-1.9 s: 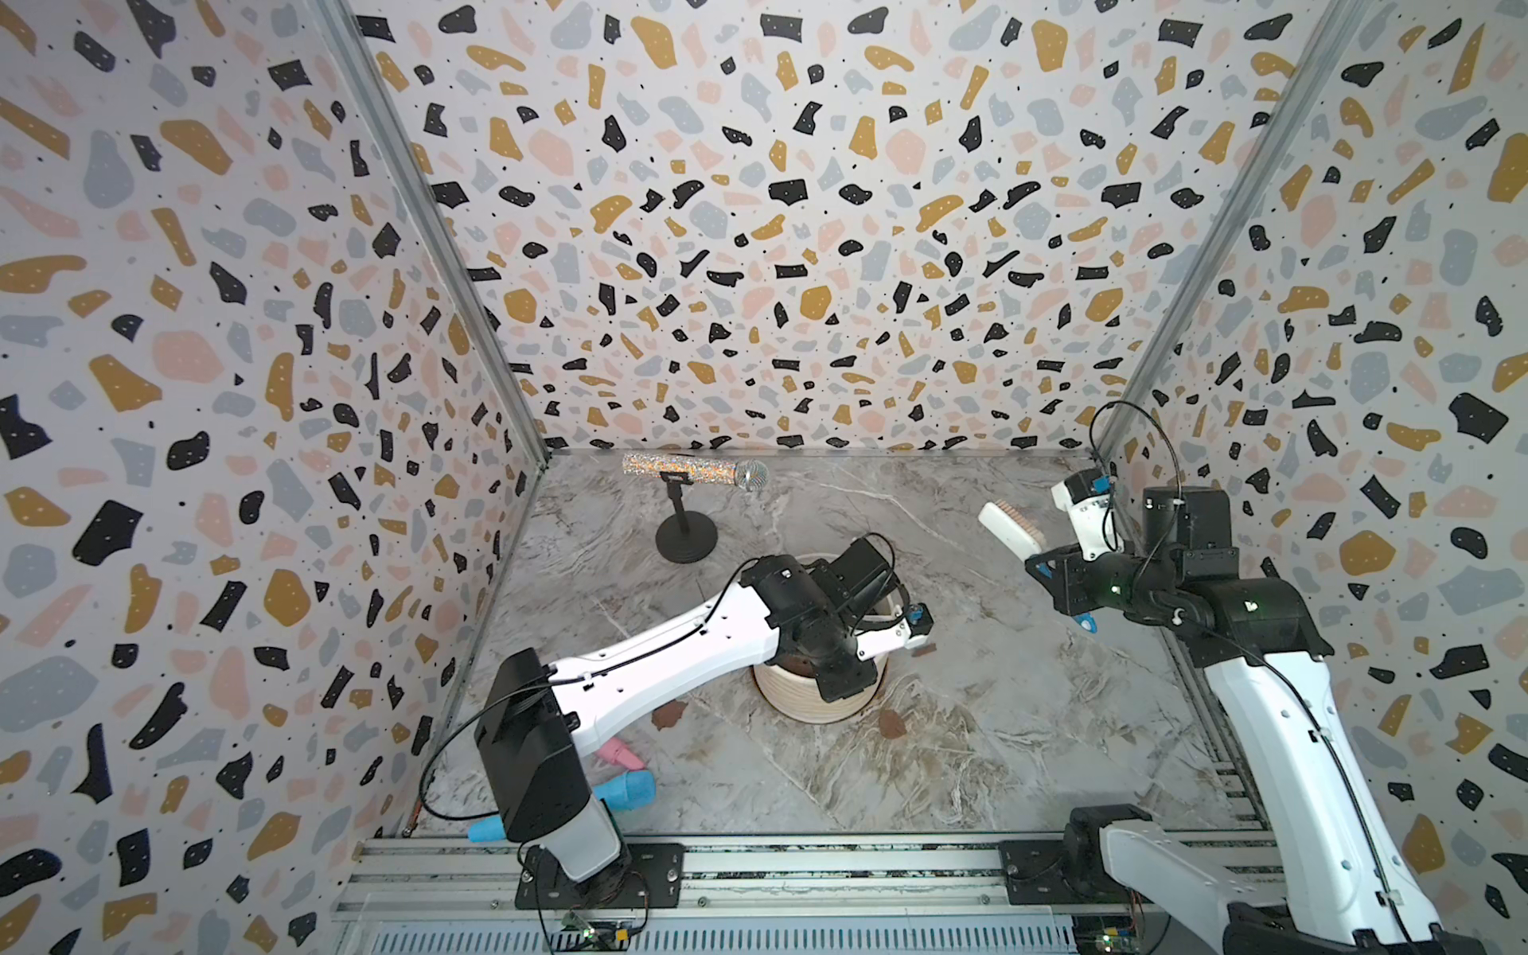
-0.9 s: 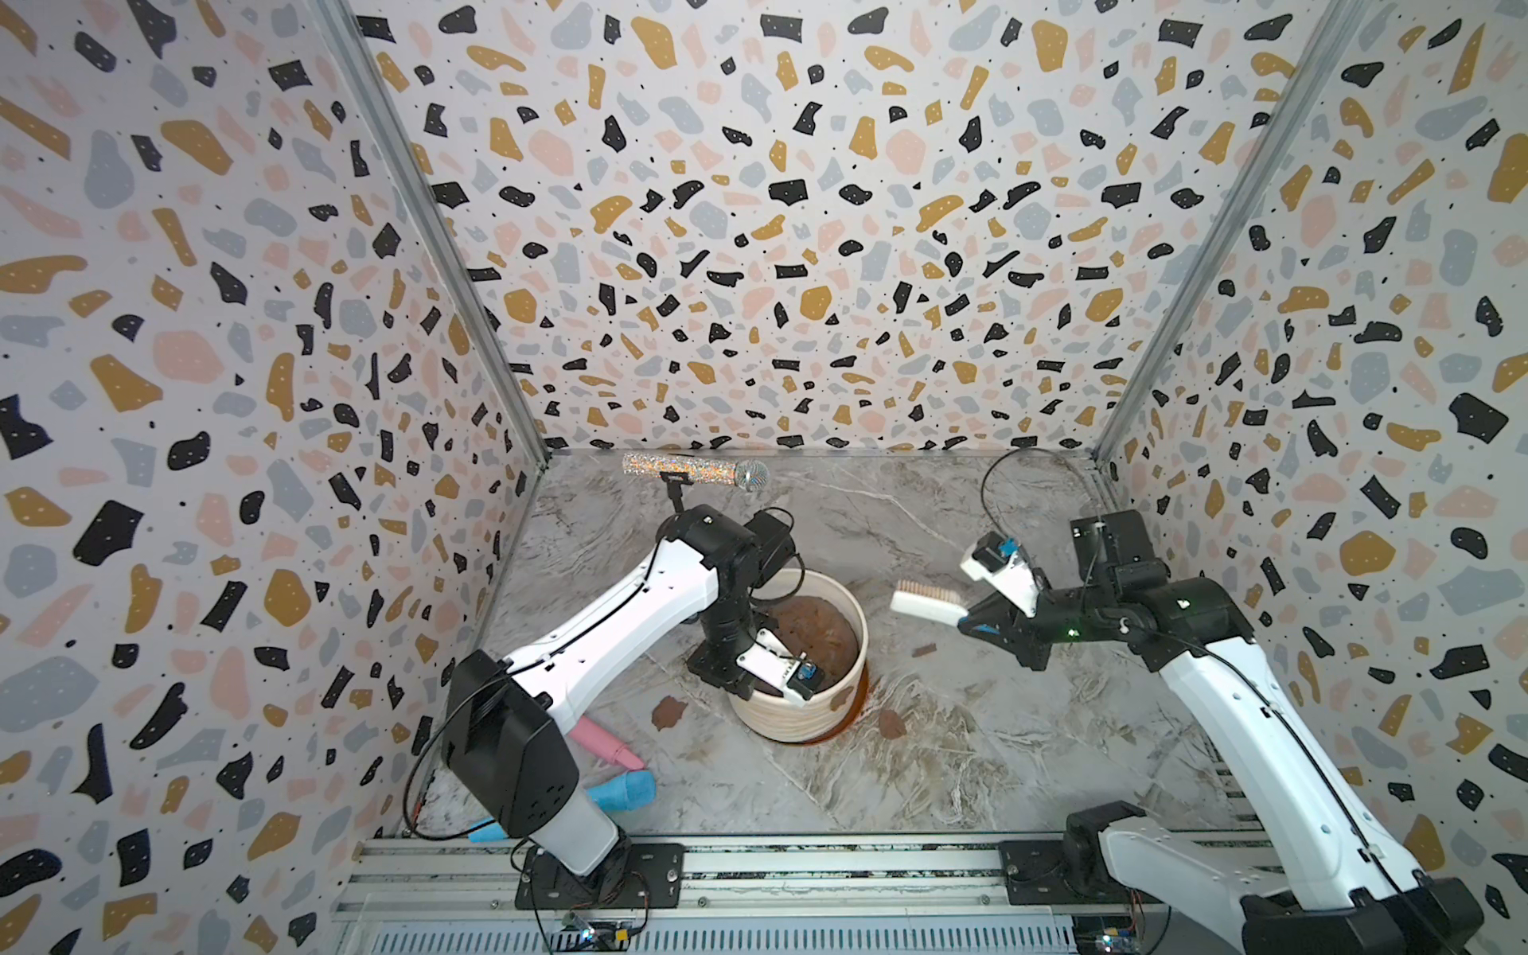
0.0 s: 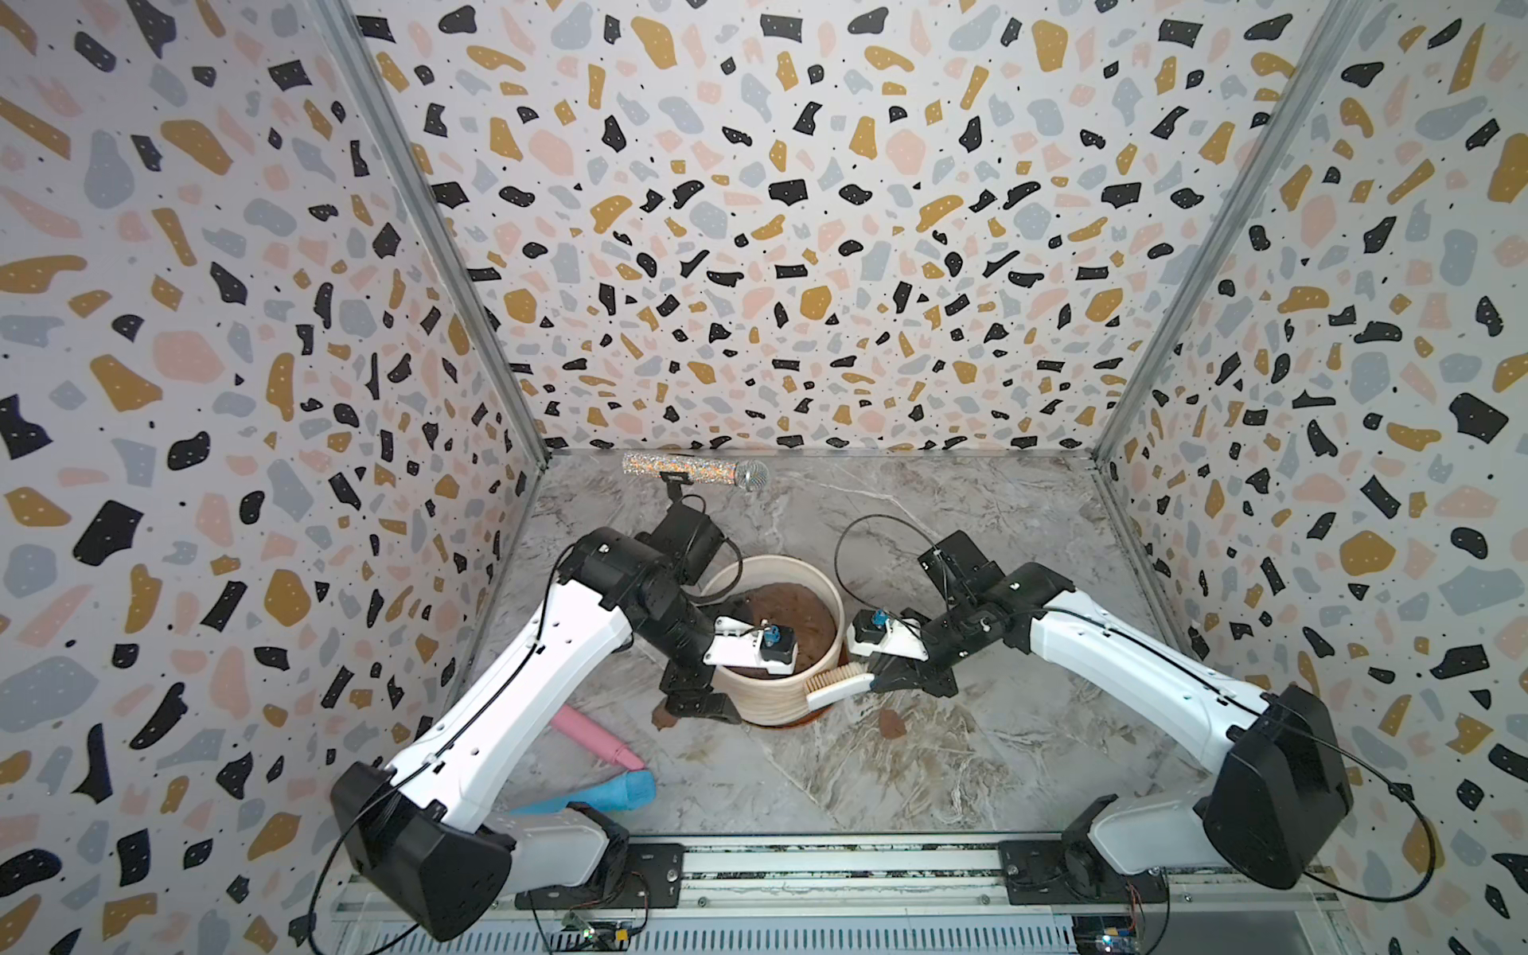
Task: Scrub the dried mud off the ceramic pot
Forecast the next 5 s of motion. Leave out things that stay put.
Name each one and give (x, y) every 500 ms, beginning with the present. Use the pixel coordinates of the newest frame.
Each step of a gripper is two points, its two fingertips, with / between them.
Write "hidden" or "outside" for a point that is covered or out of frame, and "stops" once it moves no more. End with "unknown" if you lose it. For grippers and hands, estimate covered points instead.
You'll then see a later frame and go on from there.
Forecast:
white ceramic pot with soil: (773, 640) (773, 640) (776, 640) (776, 640) (776, 640) (776, 640) (790, 642) (809, 646) stops
terracotta saucer: (776, 676) (776, 676) (778, 674) (778, 673) (778, 673) (778, 673) (794, 677) (814, 684) (812, 692) stops
white scrub brush with blue handle: (867, 678) (874, 680) (902, 690) (884, 683) (913, 669) (960, 647) (979, 635) (978, 634) (972, 640) (989, 622) (986, 625)
robot's left gripper: (754, 655)/(737, 719) (773, 664)/(767, 719) (782, 672)/(774, 725) (785, 675)/(779, 723) (787, 674)/(782, 722) (806, 676)/(801, 706) (800, 682)/(797, 695) (776, 694)/(771, 700) (776, 672)/(755, 719) (833, 668)/(838, 707) (830, 702)/(831, 709)
robot's right gripper: (874, 688)/(873, 681) (882, 686)/(882, 680) (916, 691)/(916, 684) (884, 692)/(883, 685) (915, 671)/(916, 665) (957, 661)/(959, 655) (993, 636)/(998, 631) (965, 656)/(968, 650) (951, 684)/(951, 676) (998, 623)/(1002, 617) (996, 623)/(1000, 617)

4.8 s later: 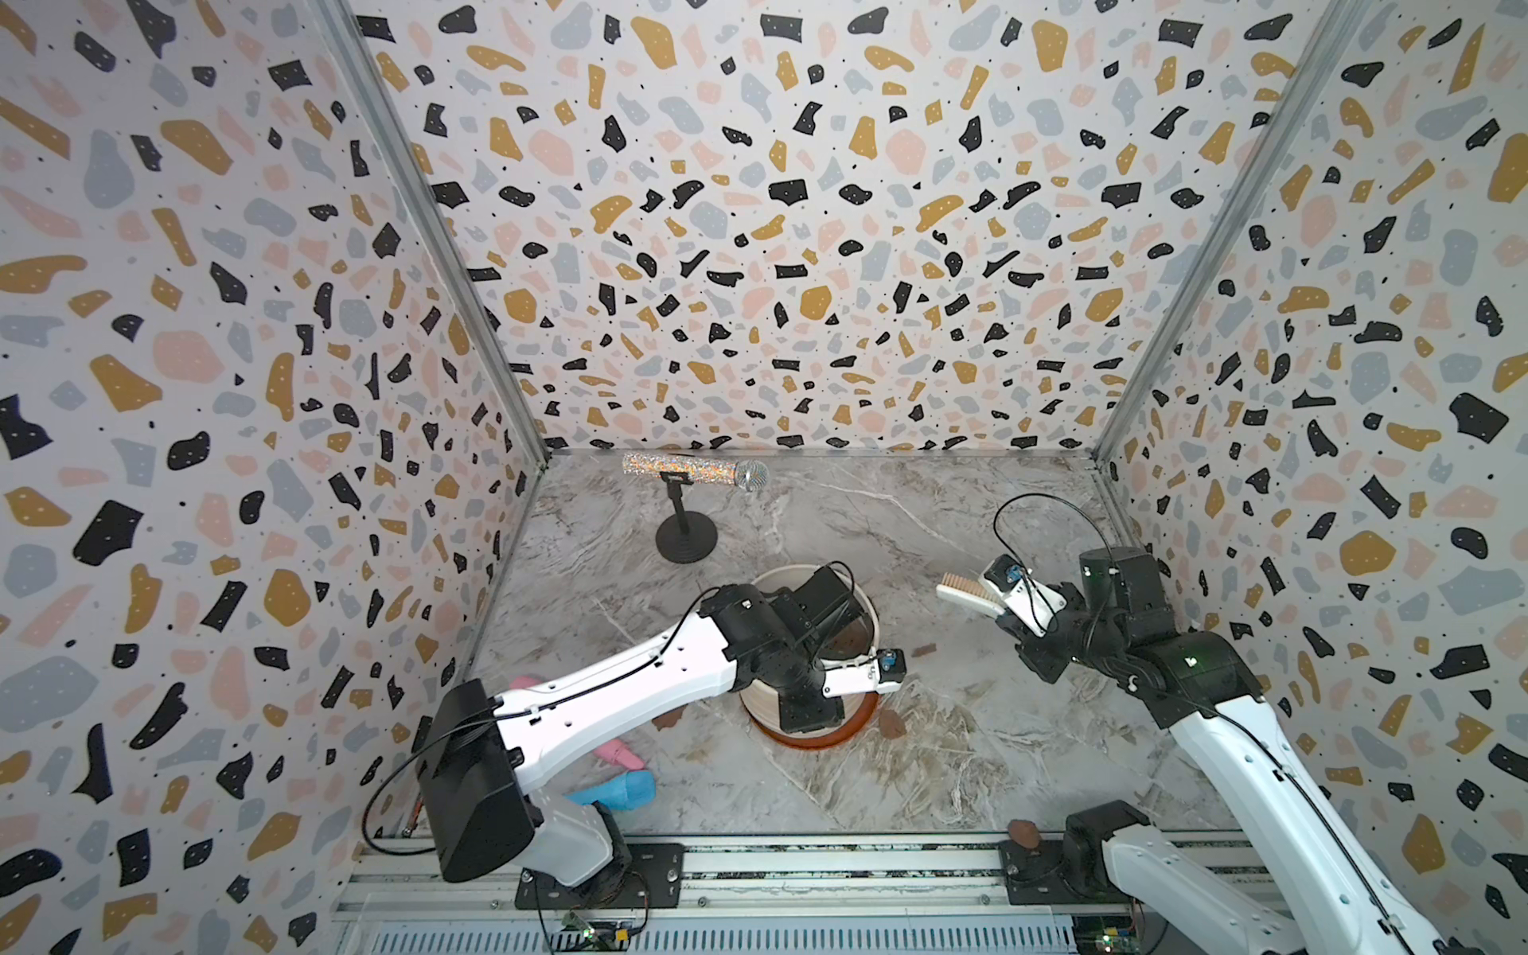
white ceramic pot with soil: (807, 652) (804, 653) (786, 656) (774, 657) (773, 657) (777, 658) (788, 660) (811, 660) (777, 647) stops
terracotta saucer: (809, 695) (806, 700) (787, 706) (774, 709) (773, 709) (776, 708) (785, 708) (804, 708) (773, 694) stops
white scrub brush with blue handle: (998, 614) (967, 641) (934, 683) (898, 690) (896, 665) (938, 642) (974, 635) (942, 678) (918, 702) (880, 679) (870, 676)
robot's left gripper: (832, 696)/(835, 723) (817, 707)/(816, 713) (739, 703)/(736, 707) (747, 650)/(720, 689) (791, 689)/(778, 733) (799, 691)/(792, 730) (810, 701)/(810, 711) (795, 712)/(793, 717) (743, 676)/(737, 695) (771, 662)/(764, 702) (787, 666)/(784, 700)
robot's right gripper: (1000, 621)/(1005, 615) (973, 639)/(976, 632) (941, 703)/(939, 695) (905, 699)/(903, 691) (899, 678)/(898, 672) (936, 669)/(936, 662) (987, 628)/(990, 622) (949, 691)/(948, 683) (926, 720)/(924, 712) (887, 682)/(885, 674) (877, 680)/(875, 673)

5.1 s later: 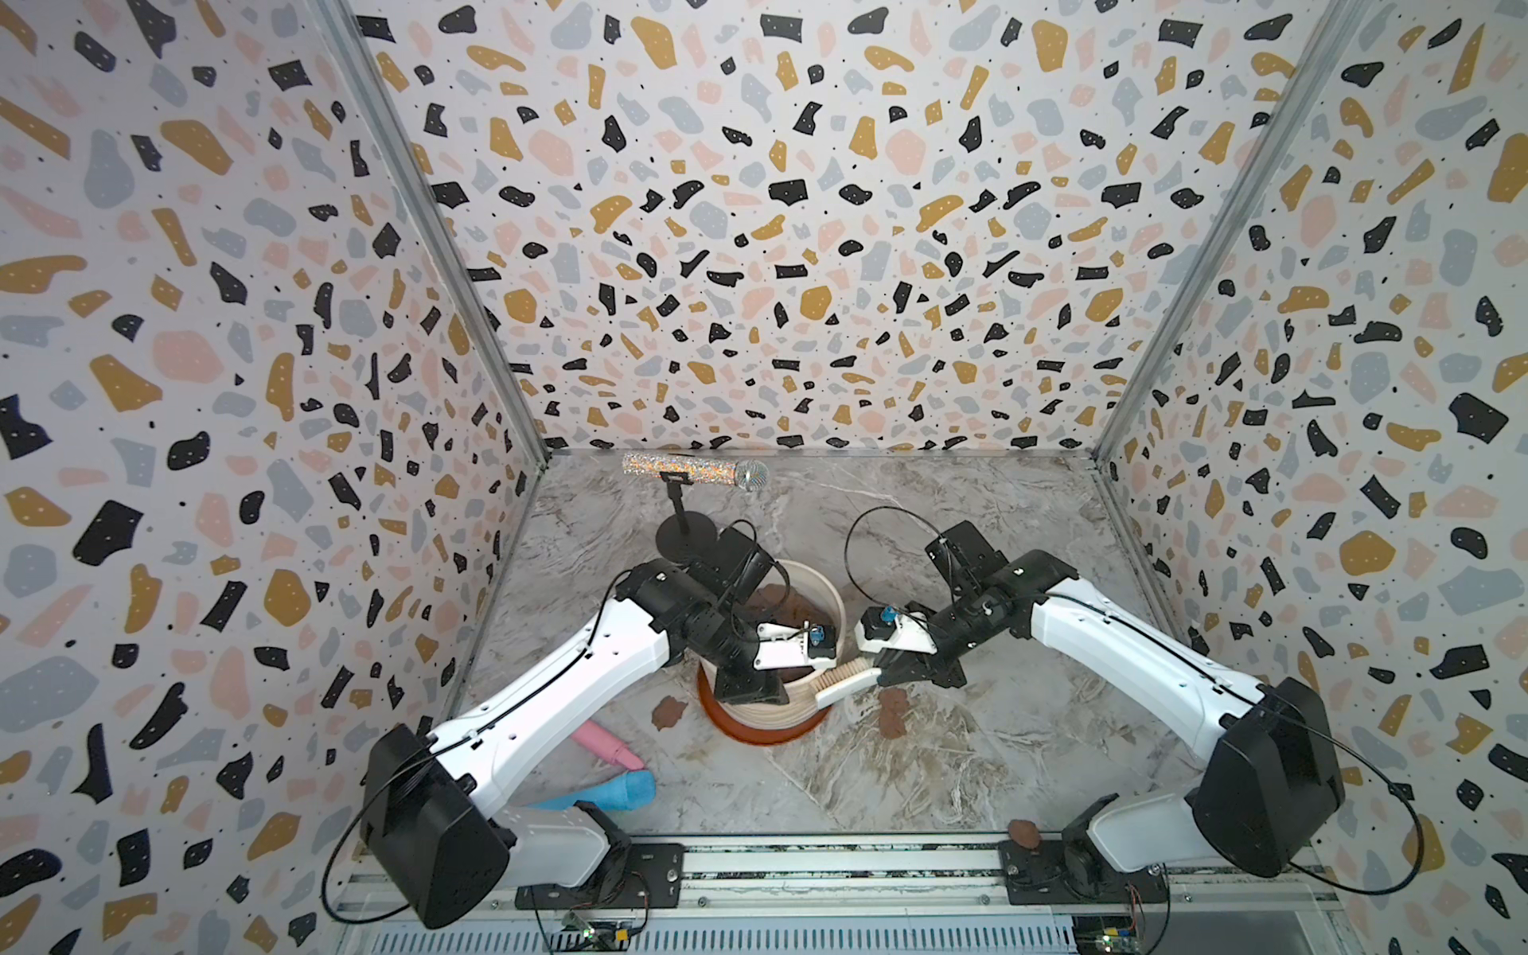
white scrub brush with blue handle: (871, 676) (917, 654) (974, 618) (1011, 608) (1025, 599) (1009, 605) stops
robot's left gripper: (787, 668)/(785, 701) (786, 676)/(783, 707) (760, 586)/(777, 652) (612, 551)/(674, 580) (569, 587)/(635, 590) (579, 598)/(642, 596) (610, 589)/(668, 591) stops
robot's right gripper: (882, 681)/(880, 674) (919, 663)/(920, 656) (971, 623)/(976, 618) (1064, 594)/(1072, 595) (1018, 604)/(1025, 606) (1003, 606)/(1023, 610) (1021, 546)/(1087, 557) (1020, 606)/(1083, 610) (997, 599)/(1056, 596) stops

